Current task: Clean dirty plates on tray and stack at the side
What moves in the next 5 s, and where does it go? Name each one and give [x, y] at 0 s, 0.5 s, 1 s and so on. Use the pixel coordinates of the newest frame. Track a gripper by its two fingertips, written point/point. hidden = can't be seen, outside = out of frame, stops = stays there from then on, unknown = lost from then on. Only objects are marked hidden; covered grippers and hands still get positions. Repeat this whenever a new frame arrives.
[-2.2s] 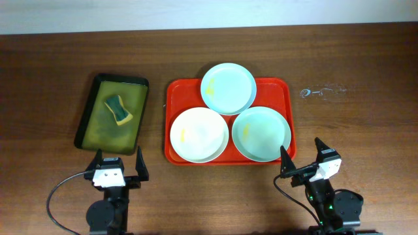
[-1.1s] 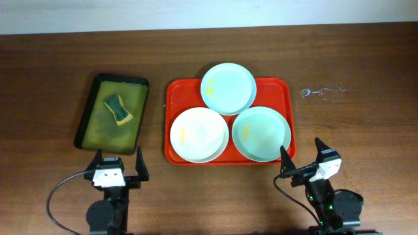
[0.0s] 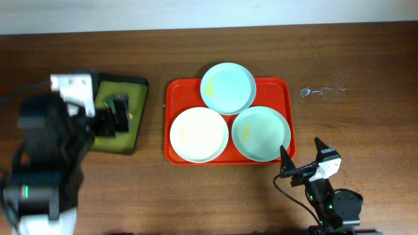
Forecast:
green and yellow sponge: [119, 110] [118, 114] [117, 119] [148, 122] [197, 128] [201, 132] [199, 129] [199, 129] [200, 132] hidden hidden
white plate: [199, 134] [199, 134] [199, 134] [199, 134] [199, 134] [199, 134] [199, 134] [199, 134] [199, 134] [198, 135] [207, 124]
robot's left gripper: [84, 98]/[128, 99] [96, 113]/[122, 99] [112, 111]/[112, 111] [115, 93]/[115, 93] [201, 128]/[201, 128] [198, 123]/[208, 122] [173, 119]/[187, 114] [176, 124]/[189, 119] [190, 132]/[205, 128] [181, 135]/[181, 135] [185, 131]/[185, 131]
robot's right gripper: [282, 146]/[314, 139] [282, 146]/[314, 139] [282, 146]/[314, 139] [282, 146]/[314, 139] [282, 146]/[314, 139] [272, 161]/[299, 136] [233, 103]/[241, 101] [223, 120]/[232, 118] [222, 128]/[226, 127] stops

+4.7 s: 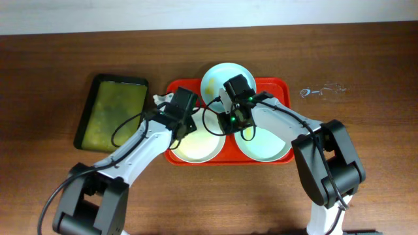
green and yellow sponge: hidden hidden hidden hidden hidden hidden hidden [121, 118] hidden hidden [191, 121]
white plate: [197, 135] [213, 116] [229, 97] [248, 94] [305, 96] [331, 97] stops
light blue plate: [228, 89] [228, 89] [228, 89] [228, 89] [228, 89] [228, 89] [204, 116] [195, 121] stops
robot's left gripper: [177, 127]/[177, 127] [166, 130]/[166, 130] [146, 108]/[146, 108] [145, 108]/[145, 108] [147, 109]/[147, 109] [149, 108]/[149, 108] [153, 107]/[153, 107] [113, 110]/[113, 110] [123, 94]/[123, 94] [192, 121]/[192, 121] [189, 116]/[189, 116]
robot's right gripper: [222, 128]/[226, 127] [223, 128]/[224, 128] [241, 91]/[241, 91] [271, 87]/[271, 87] [353, 97]/[365, 104] [247, 89]/[263, 85] [236, 99]/[236, 99] [219, 115]/[220, 115] [233, 122]/[233, 122] [225, 115]/[225, 115] [223, 115]/[223, 115]

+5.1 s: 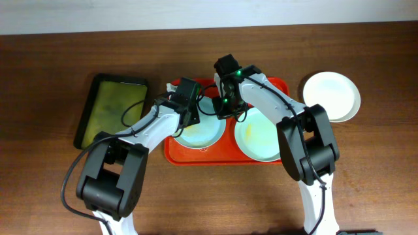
green and yellow sponge: [191, 121] hidden hidden hidden hidden hidden hidden hidden [121, 114] [178, 112] hidden
light blue plate: [198, 122] [226, 76] [263, 67] [312, 88] [331, 96] stops
light green plate: [264, 134] [264, 134] [264, 134] [264, 134] [259, 134] [251, 134] [244, 134] [234, 132] [203, 122] [204, 133] [207, 135]
robot's left gripper: [185, 116]/[185, 116] [148, 94]/[148, 94] [151, 95]/[151, 95] [151, 92]/[151, 92] [151, 92]/[151, 92] [151, 92]/[151, 92] [152, 93]/[152, 93] [152, 92]/[152, 92] [116, 108]/[116, 108] [162, 100]/[162, 100] [199, 129]/[199, 129]
robot's right gripper: [223, 115]/[223, 115] [245, 77]/[245, 77] [247, 67]/[247, 67] [376, 97]/[377, 97] [277, 114]/[298, 112] [272, 130]/[285, 127] [265, 126]/[277, 126] [260, 129]/[261, 129] [230, 119]/[230, 119] [226, 128]/[226, 128] [235, 130]/[236, 130]

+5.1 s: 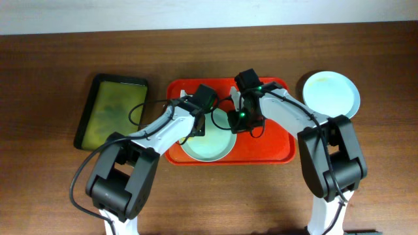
green and yellow sponge: hidden hidden [119, 120] [114, 125] [112, 127] stops
light green plate: [208, 134] [206, 135] [206, 135] [217, 107] [252, 77] [341, 77] [330, 96] stops
robot's left gripper: [187, 128]/[187, 128] [190, 144]/[190, 144] [118, 113]/[118, 113] [90, 115]/[116, 94] stops
robot's right gripper: [235, 130]/[235, 130] [233, 130]/[233, 130] [233, 130]/[233, 130] [233, 110]/[233, 110] [236, 66]/[237, 66] [376, 86]/[376, 86] [352, 92]/[382, 107] [312, 149]/[354, 142] [283, 147]/[318, 134] [286, 145]/[320, 138] [287, 144]/[320, 138]

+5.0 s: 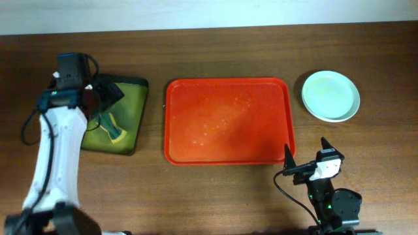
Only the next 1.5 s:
robot's left gripper: [89, 114]/[115, 93] [73, 157]/[107, 142] [97, 151]/[133, 147] [96, 151]/[132, 147]

